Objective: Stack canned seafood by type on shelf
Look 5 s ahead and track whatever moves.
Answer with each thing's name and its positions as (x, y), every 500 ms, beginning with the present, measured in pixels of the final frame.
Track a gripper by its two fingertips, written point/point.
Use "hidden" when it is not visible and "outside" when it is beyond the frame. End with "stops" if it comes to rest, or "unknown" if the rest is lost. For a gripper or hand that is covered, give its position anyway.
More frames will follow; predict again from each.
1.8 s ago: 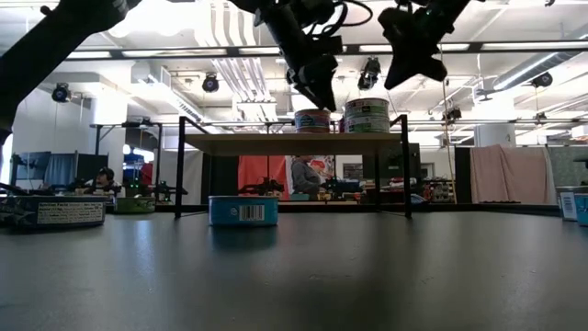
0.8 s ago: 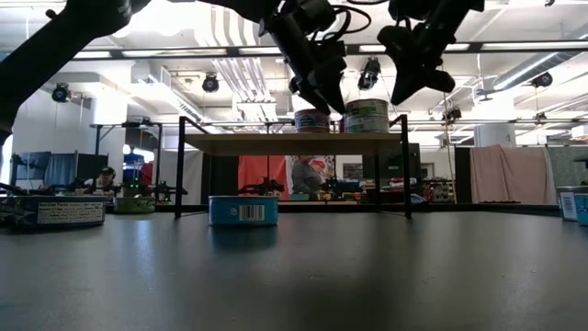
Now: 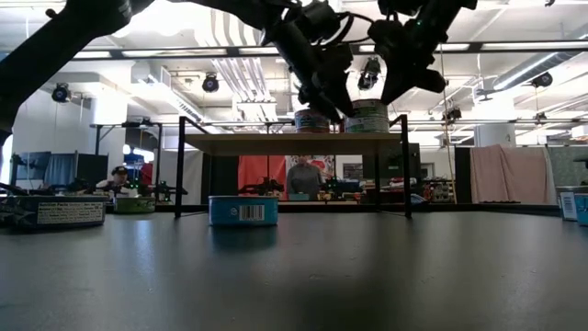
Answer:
blue yellowfin tuna can: (243, 211) (243, 211) (243, 211) (243, 211) (243, 211) (243, 211) (243, 211) (243, 211) (254, 212) (263, 212) (270, 212)
left gripper: (353, 116)/(339, 122) (326, 112)/(314, 115) (291, 97)/(284, 102) (223, 118)/(215, 127) (204, 162)/(198, 165) (184, 206)/(180, 202) (105, 188)/(139, 203) (90, 161)/(124, 182) (124, 157)/(142, 163) (161, 167)/(167, 162) (206, 205)/(212, 202)
right gripper: (381, 102)/(386, 105) (381, 85)/(385, 87) (368, 56)/(373, 58) (356, 6)/(361, 19) (351, 59)/(372, 74) (347, 112)/(382, 129) (288, 163)/(335, 179) (260, 181)/(300, 184) (264, 163)/(305, 167) (273, 160)/(313, 164) (289, 185)/(328, 189)

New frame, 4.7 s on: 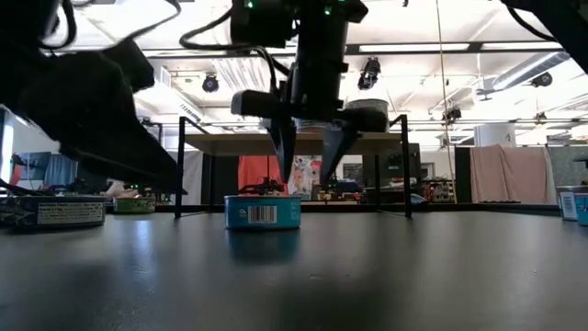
blue yellowfin tuna can: (263, 212) (274, 212) (277, 211) (260, 216) (264, 219) (280, 220) (315, 219) (319, 219) (319, 219) (296, 220) (303, 221)
flat dark blue tin: (55, 212) (55, 212) (55, 212) (42, 213) (37, 213) stops
left gripper: (180, 193)/(187, 193) (224, 213)/(229, 208) (202, 211)/(210, 206) (198, 221)/(204, 214) (183, 228)/(196, 222) (166, 234)/(190, 227) (247, 214)/(257, 208) (207, 192)/(217, 189) (202, 215)/(210, 209) (236, 246)/(246, 234) (236, 257)/(248, 231)
right gripper: (285, 183)/(322, 187) (292, 187)/(332, 190) (301, 196)/(336, 196) (302, 195)/(345, 197) (327, 176)/(367, 178) (377, 169)/(407, 165) (376, 200)/(420, 204) (404, 196)/(435, 192) (384, 213)/(398, 207) (369, 216)/(362, 211) (375, 254)/(367, 241)

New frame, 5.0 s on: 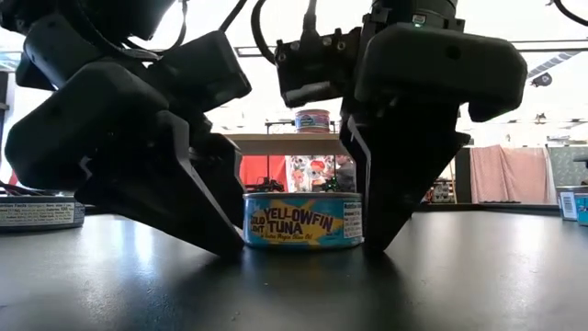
blue yellowfin tuna can: (303, 221) (305, 221) (310, 222) (309, 217) (295, 169) (277, 96) (269, 106) (276, 122) (288, 127) (291, 127) (301, 120)
left gripper: (236, 257)/(248, 231) (224, 256)/(260, 226) (281, 252)/(284, 226) (312, 242)/(295, 219) (301, 183)/(278, 175) (287, 100)/(258, 108) (280, 111)/(255, 113) (288, 129)/(265, 129) (298, 133)/(274, 132) (301, 133)/(276, 132) (309, 124)/(282, 128)
right gripper: (375, 254)/(367, 241) (375, 254)/(368, 241) (378, 254)/(371, 241) (377, 251)/(369, 240) (363, 202)/(356, 195) (345, 111)/(341, 107) (324, 78)/(320, 75) (307, 78)/(303, 75) (302, 89)/(298, 86) (285, 110)/(281, 107) (288, 113)/(283, 109)

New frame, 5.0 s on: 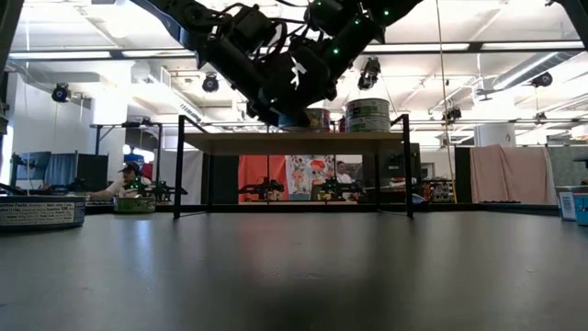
blue yellowfin tuna can: (301, 120) (298, 124) (307, 125) (309, 126) (315, 127) stops
left gripper: (309, 124)/(282, 128) (304, 130)/(277, 131) (311, 125)/(285, 128) (297, 99)/(281, 107) outside outside outside outside outside outside outside
right gripper: (288, 113)/(283, 109) (301, 114)/(298, 110) (306, 115)/(302, 111) (316, 117)/(311, 113) (319, 90)/(315, 87) (361, 48)/(357, 45) (431, 8)/(427, 6) (445, 8)/(440, 6) outside outside outside

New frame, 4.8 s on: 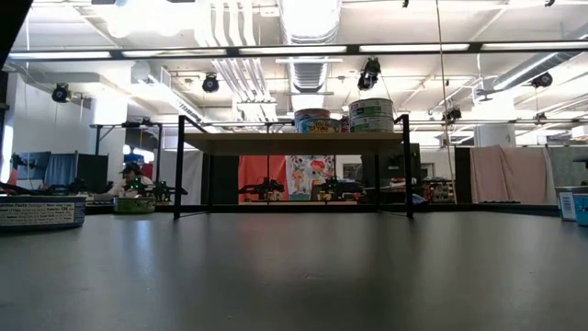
blue yellowfin tuna can: (583, 210) (583, 210) (583, 210) (583, 210) hidden hidden hidden hidden hidden (496, 214) (404, 219)
left gripper: outside outside outside outside outside (126, 26)/(177, 47) (111, 12)/(175, 50) (190, 50)/(220, 65) (202, 78)/(213, 82) (164, 144)/(174, 140) (162, 166)/(185, 166)
right gripper: outside outside outside outside outside outside outside outside outside (517, 196)/(509, 194) (443, 183)/(436, 179)

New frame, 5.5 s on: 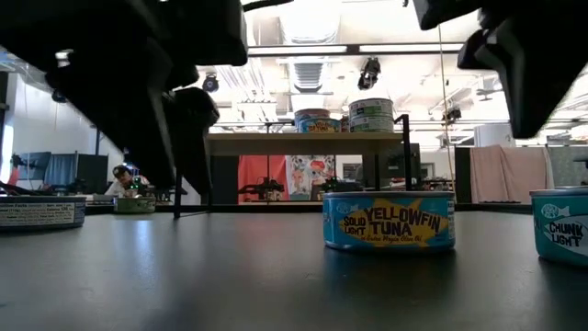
blue yellowfin tuna can: (389, 222) (389, 222) (390, 222) (413, 222) (405, 219) (432, 193) (354, 120) (277, 46) (289, 70) (301, 95) (306, 107)
left gripper: (168, 190)/(205, 196) (241, 198)/(272, 196) (316, 246)/(296, 216) (378, 253)/(355, 226) (403, 247)/(373, 222) (464, 215)/(416, 195) (379, 129)/(334, 130) (293, 42)/(253, 65) (302, 70)/(268, 84) (311, 97)/(283, 103) (322, 113)/(288, 114)
right gripper: (525, 139)/(516, 132) (519, 162)/(481, 161) (498, 188)/(458, 186) (510, 236)/(466, 215) (477, 238)/(447, 216) (517, 217)/(478, 194) outside outside outside (322, 51)/(318, 47) (306, 86)/(302, 82)

